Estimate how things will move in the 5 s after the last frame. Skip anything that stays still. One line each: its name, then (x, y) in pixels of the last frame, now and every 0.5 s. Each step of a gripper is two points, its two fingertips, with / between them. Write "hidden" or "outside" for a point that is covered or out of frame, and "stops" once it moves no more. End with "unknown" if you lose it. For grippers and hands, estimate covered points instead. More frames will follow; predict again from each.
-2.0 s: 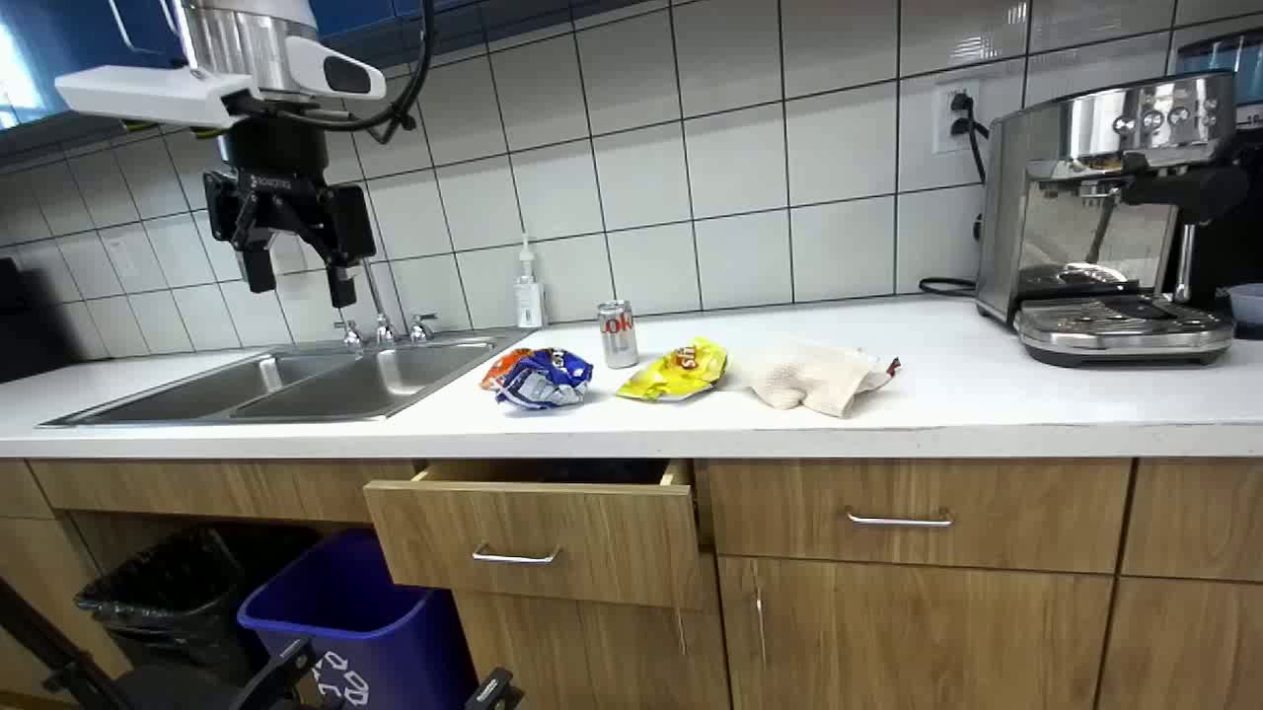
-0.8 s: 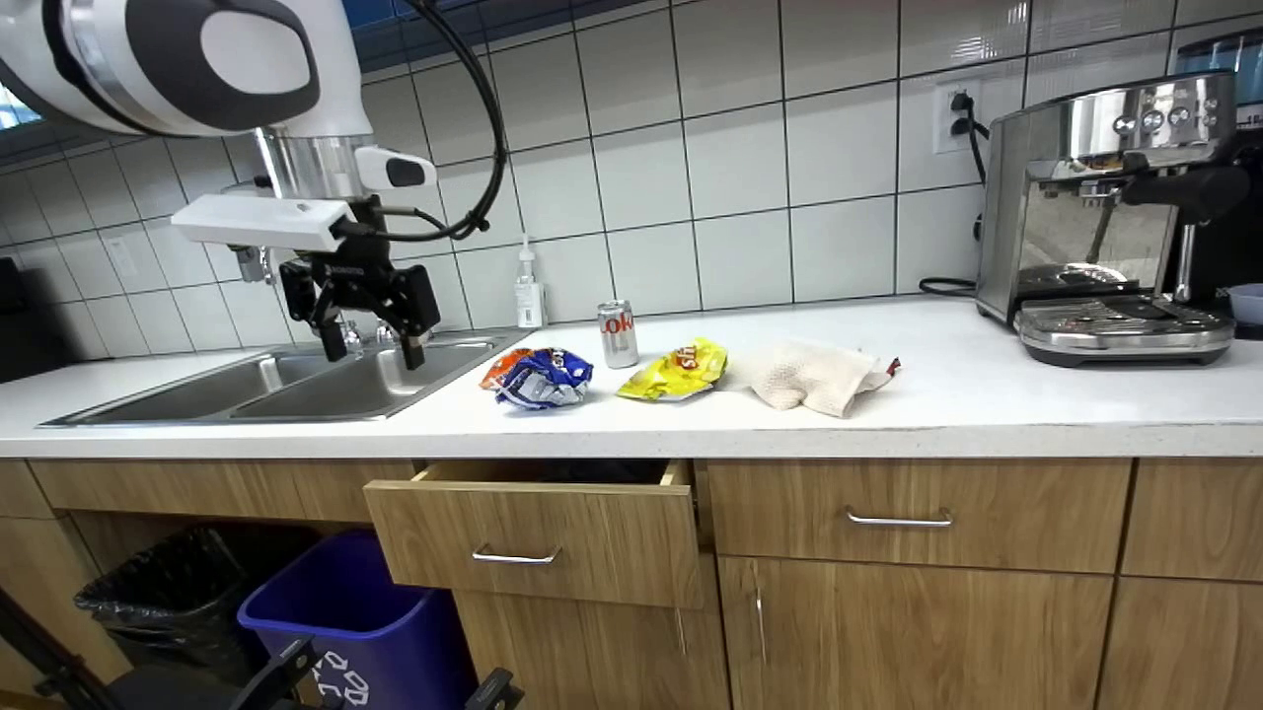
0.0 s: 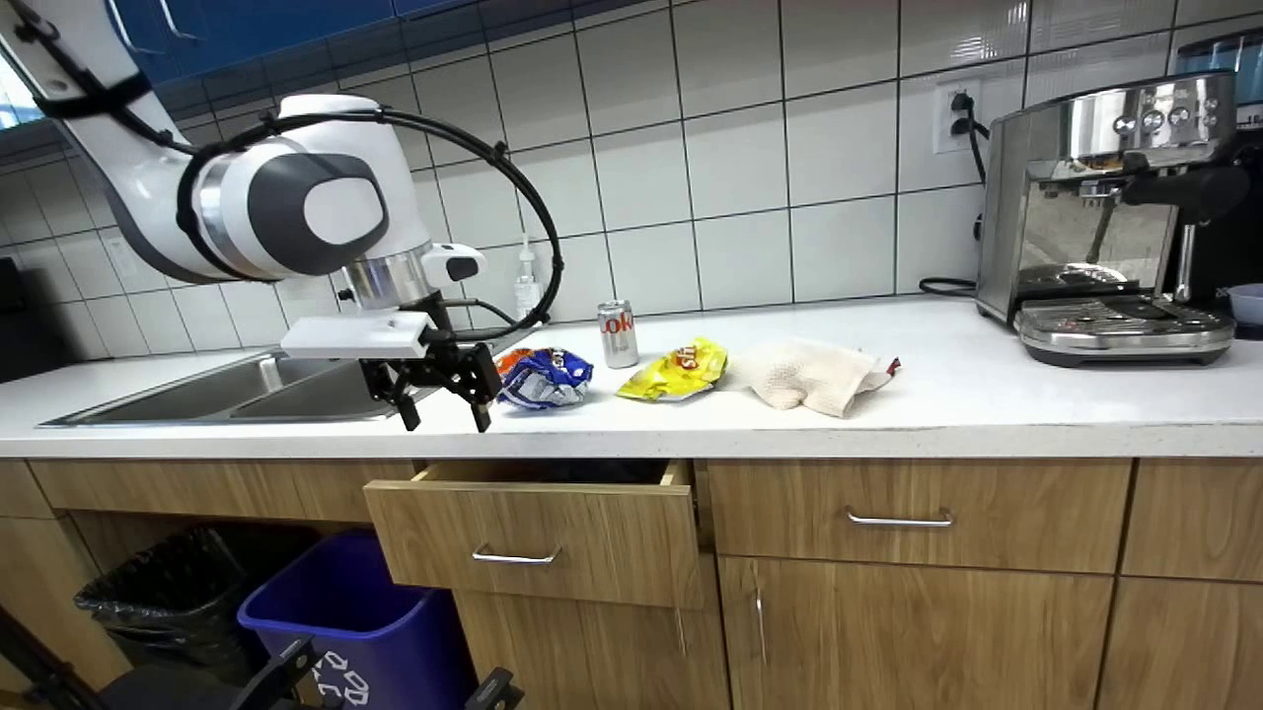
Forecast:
wooden drawer with metal handle: (537, 534) (537, 534) (537, 534) (537, 534) (537, 534) (533, 536) (522, 549) (512, 560) (503, 570) stops
dark grey cloth: (598, 469) (598, 469) (598, 469) (598, 469) (598, 469) (596, 471) (587, 481) (578, 490) (570, 497) stops
gripper: (483, 426)/(415, 428) (511, 444)/(446, 450) (524, 455)/(462, 460) (520, 469)/(461, 472) (523, 482)/(464, 487) (521, 486)/(461, 490) (506, 500)/(443, 503) (473, 528)/(405, 530) (457, 514)/(389, 516) (448, 449)/(380, 452) (473, 370)/(410, 370)

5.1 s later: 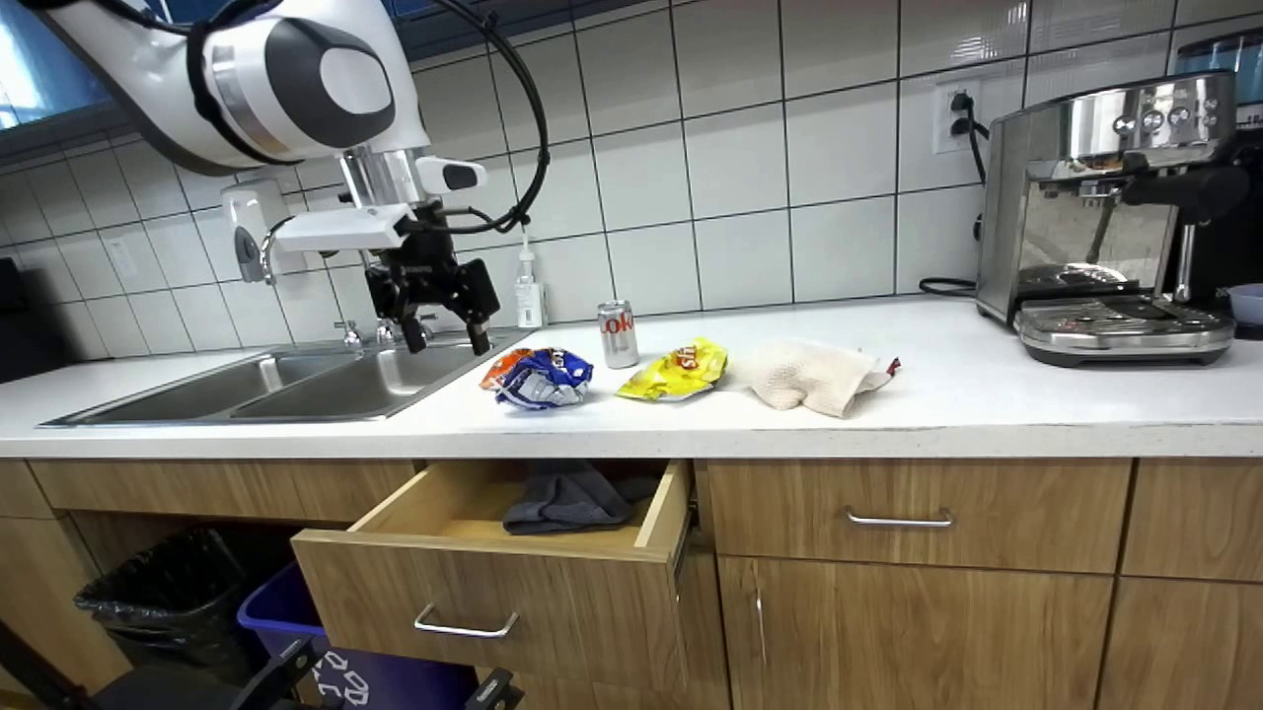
gripper: (483, 350)/(421, 350) (533, 314)/(476, 314) (572, 324)/(518, 325) (590, 353)/(538, 354) (601, 365)/(548, 367) (598, 374)/(543, 377) (584, 382)/(526, 385) (565, 393)/(504, 397) (541, 406)/(476, 411) (527, 410)/(460, 416) (525, 343)/(458, 350)

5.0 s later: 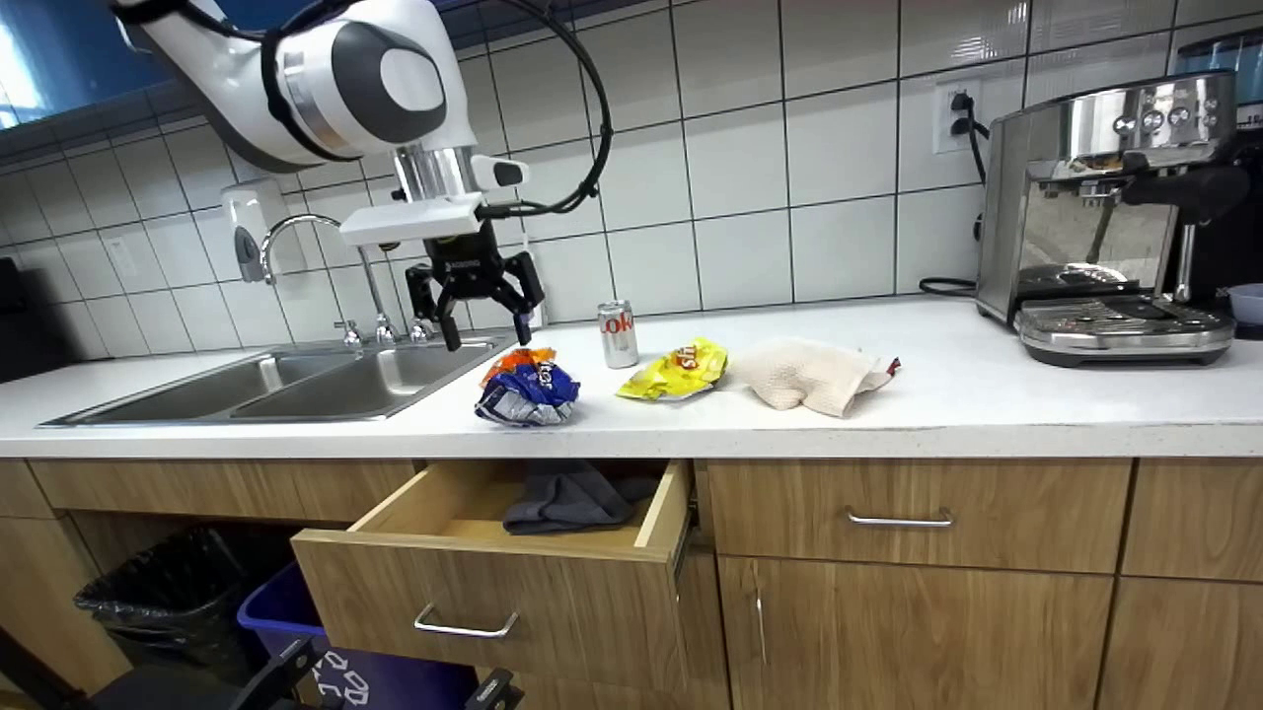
blue chip bag: (527, 396) (527, 396) (527, 396) (527, 397) (523, 399) (518, 402) (513, 445) (526, 505) (537, 527) stops
gripper: (525, 343)/(458, 350) (546, 316)/(482, 323) (567, 345)/(509, 349) (575, 371)/(519, 374) (581, 373)/(525, 376) (571, 383)/(511, 385) (552, 393)/(489, 396) (513, 418)/(443, 423) (501, 401)/(430, 407) stops

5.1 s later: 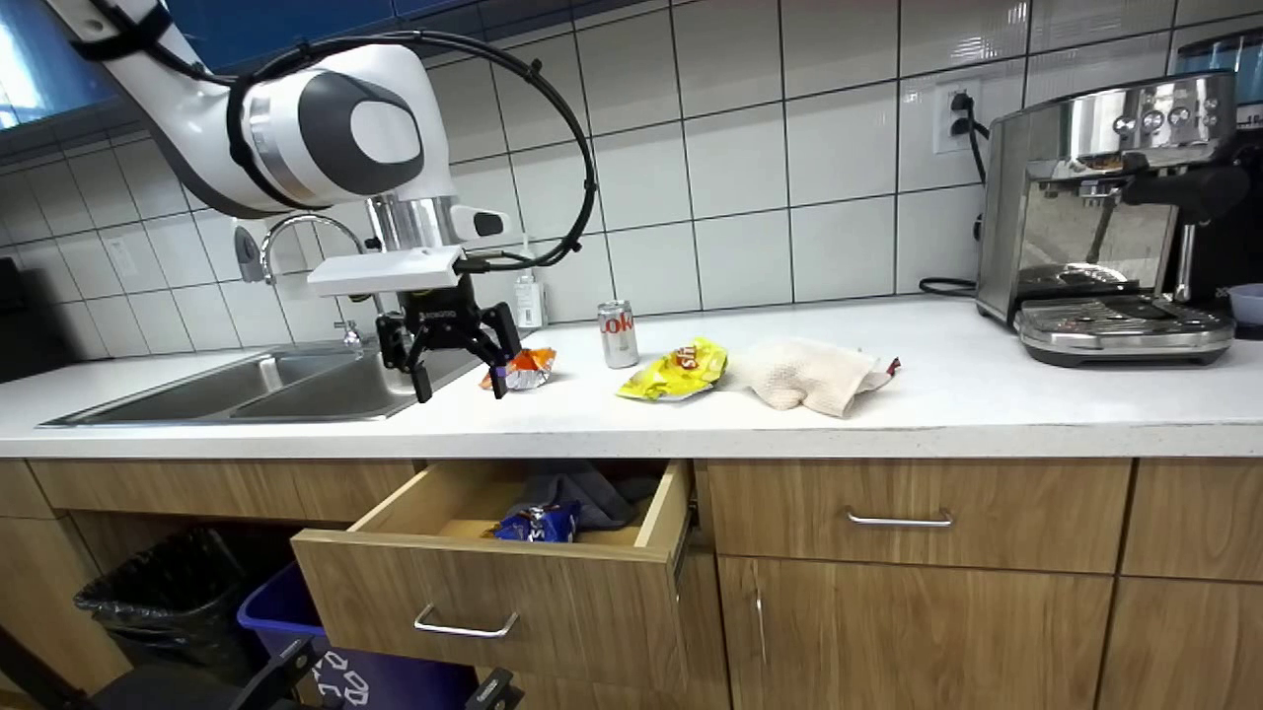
yellow chip bag: (675, 371) (675, 371) (675, 371) (675, 371) (675, 371) (675, 371) (675, 371) (675, 371) (670, 372) (651, 377) (633, 383)
gripper: (500, 395)/(428, 401) (500, 395)/(428, 401) (519, 361)/(452, 368) (591, 334)/(533, 338) (657, 325)/(605, 327) (701, 319)/(650, 320) (730, 331)/(679, 332) (740, 351)/(689, 354) (737, 362)/(685, 364) (714, 371)/(663, 373) (691, 374)/(639, 376)

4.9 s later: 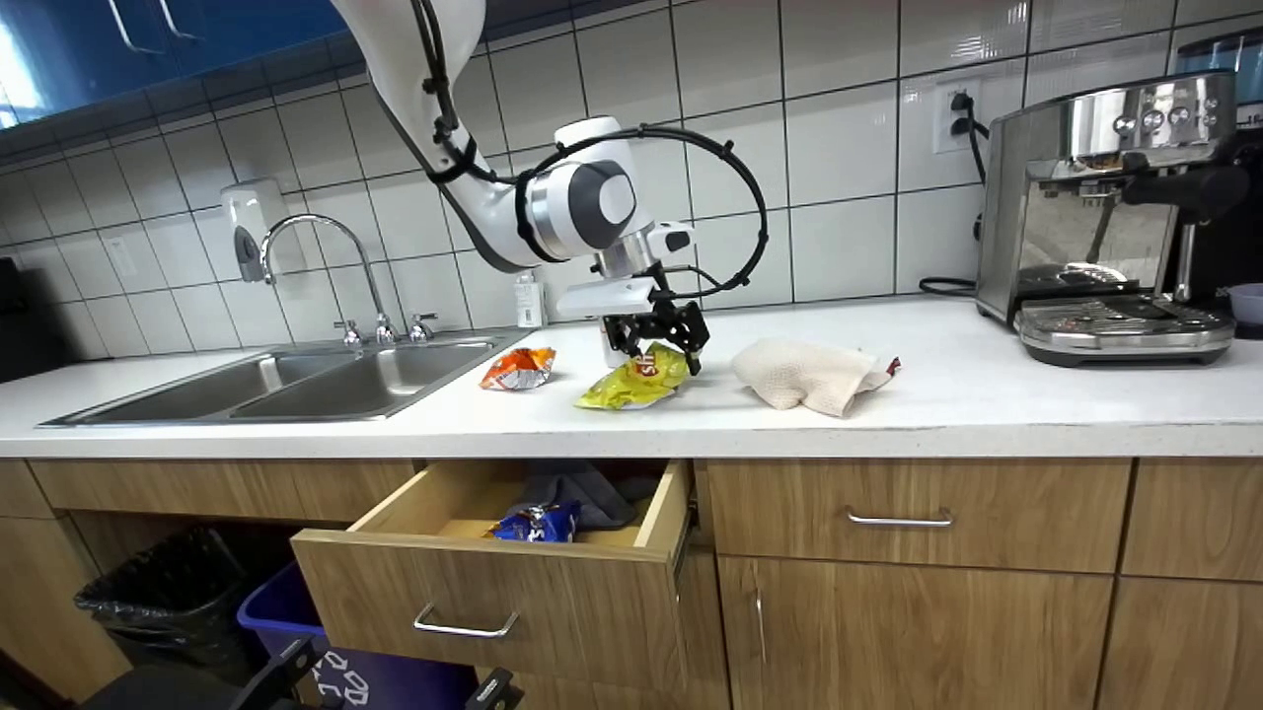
yellow chip bag: (637, 381) (620, 392) (610, 435) (613, 499) stops
gripper: (695, 373)/(644, 375) (681, 378)/(626, 380) (667, 392)/(608, 395) (651, 401)/(583, 409) (638, 379)/(569, 391) (618, 376)/(551, 387) (589, 357)/(525, 366) (561, 334)/(500, 343) (553, 315)/(496, 324) (556, 327)/(504, 335) (564, 343)/(514, 350)

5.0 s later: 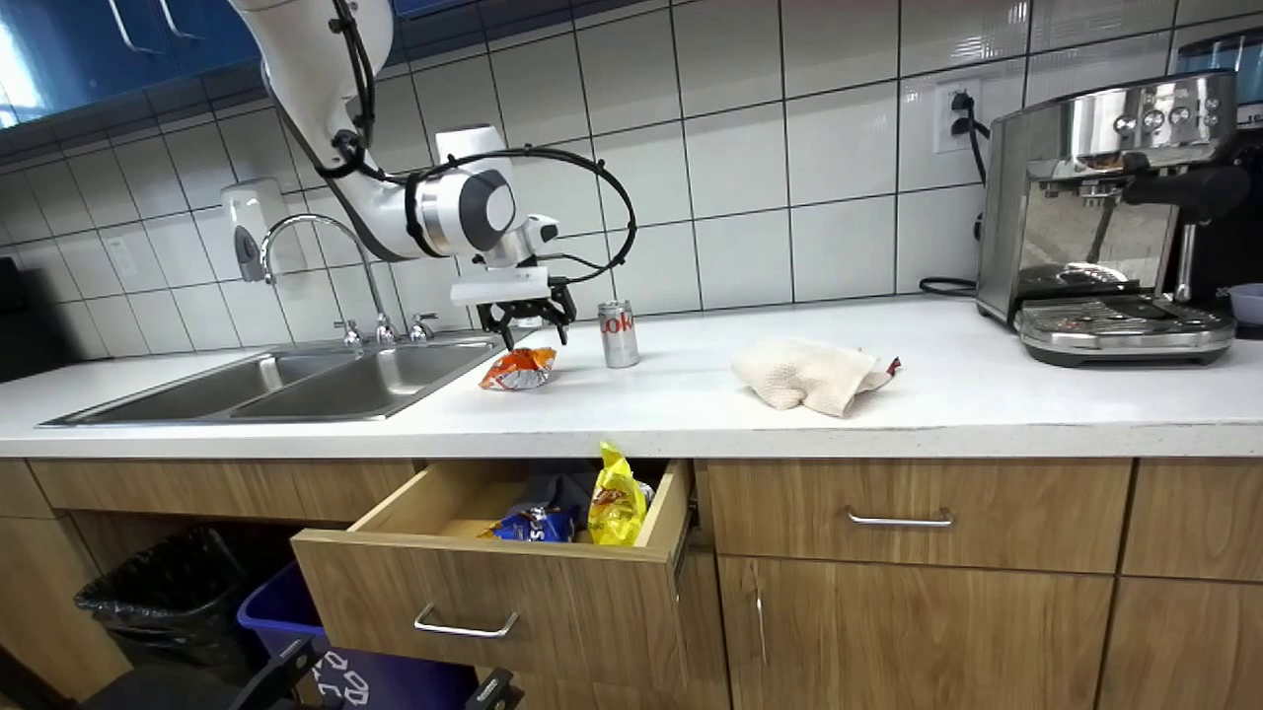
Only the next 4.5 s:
gripper: (564, 343)/(514, 350) (564, 354)/(515, 360) (556, 359)/(507, 365) (558, 359)/(509, 367) (555, 351)/(504, 359) (553, 365)/(499, 373) (555, 348)/(502, 356) (557, 330)/(507, 339) (560, 349)/(510, 357) (563, 364)/(514, 371)

